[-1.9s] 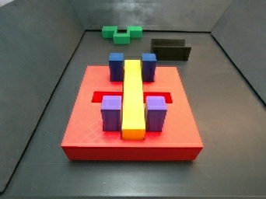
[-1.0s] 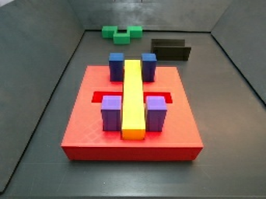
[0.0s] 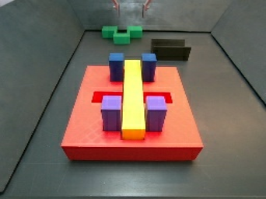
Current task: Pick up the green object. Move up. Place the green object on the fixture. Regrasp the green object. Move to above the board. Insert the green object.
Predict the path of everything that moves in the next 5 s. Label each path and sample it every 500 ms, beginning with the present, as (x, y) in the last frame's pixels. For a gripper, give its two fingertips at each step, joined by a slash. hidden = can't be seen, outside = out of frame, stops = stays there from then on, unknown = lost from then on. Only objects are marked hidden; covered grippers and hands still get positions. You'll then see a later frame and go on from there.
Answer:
gripper: (143, 16)/(119, 16) (141, 29)/(119, 29) (136, 31)/(115, 31) (132, 33)/(111, 32) (131, 38)/(110, 37) (131, 40)/(110, 39) (131, 41)/(110, 40) (127, 41)/(114, 41) (125, 40)/(115, 40) (126, 38)/(116, 38) (124, 40)/(115, 40)

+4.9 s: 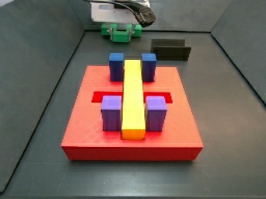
green arch-shaped block: (121, 33) (120, 23) (119, 23) (119, 22) (121, 20) (123, 18) (124, 16) (136, 6) (148, 0) (159, 1) (171, 10)
gripper: (125, 39)/(116, 39) (124, 30)/(114, 29) (124, 28)/(114, 28) (124, 29)/(114, 28) (124, 29)/(114, 29) (124, 30)/(114, 29) (128, 23)/(118, 22) (141, 9)/(130, 9) (152, 1)/(140, 1) outside (179, 4)/(165, 6)

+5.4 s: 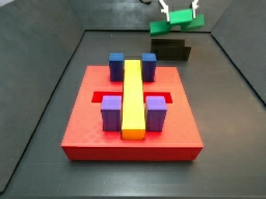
green arch-shaped block: (178, 22) (177, 35) (178, 39) (176, 41) stops
gripper: (187, 19)/(174, 21) (186, 34)/(174, 36) (189, 39)/(177, 41) (186, 40)/(174, 42) (195, 37)/(167, 40) (200, 21)/(171, 24) (207, 18)/(175, 17) (213, 17)/(180, 16) (208, 12)/(178, 10) (202, 9)/(173, 6) (198, 27)/(170, 26)

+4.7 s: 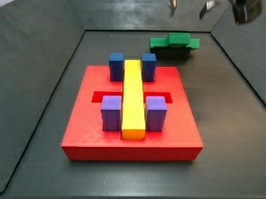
green arch-shaped block: (175, 42) (175, 42) (175, 42) (175, 42) (176, 42) (176, 42) (175, 41) (178, 28) hidden hidden hidden
gripper: (200, 17)/(172, 15) (198, 29)/(170, 29) (195, 36)/(168, 37) (195, 38)/(168, 38) (186, 41)/(174, 41) (186, 41)/(174, 41) (185, 41)/(173, 41) (184, 40)/(172, 40) outside outside outside

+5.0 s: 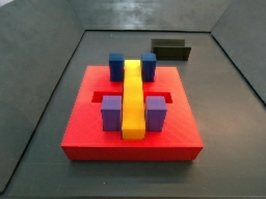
green arch-shaped block: hidden (129, 0) (129, 0) (136, 0) (146, 8) (155, 30) (147, 42) (136, 54) (131, 68) stops
gripper: outside outside outside outside outside (171, 0)/(142, 2) (157, 23)/(131, 23) (148, 36)/(124, 37) (142, 50)/(119, 51) (143, 49)/(120, 51) (145, 49)/(123, 51)

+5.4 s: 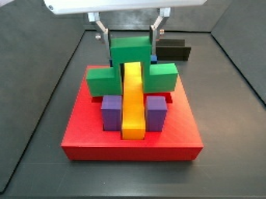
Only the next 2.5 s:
green arch-shaped block: (131, 69) (134, 76) (134, 79) (135, 81) (135, 81) (133, 82)
gripper: (142, 52)/(119, 54) (144, 58)/(121, 59) (145, 64)/(123, 65) (145, 67)/(124, 67) (145, 65)/(124, 65) (141, 67)/(120, 67)

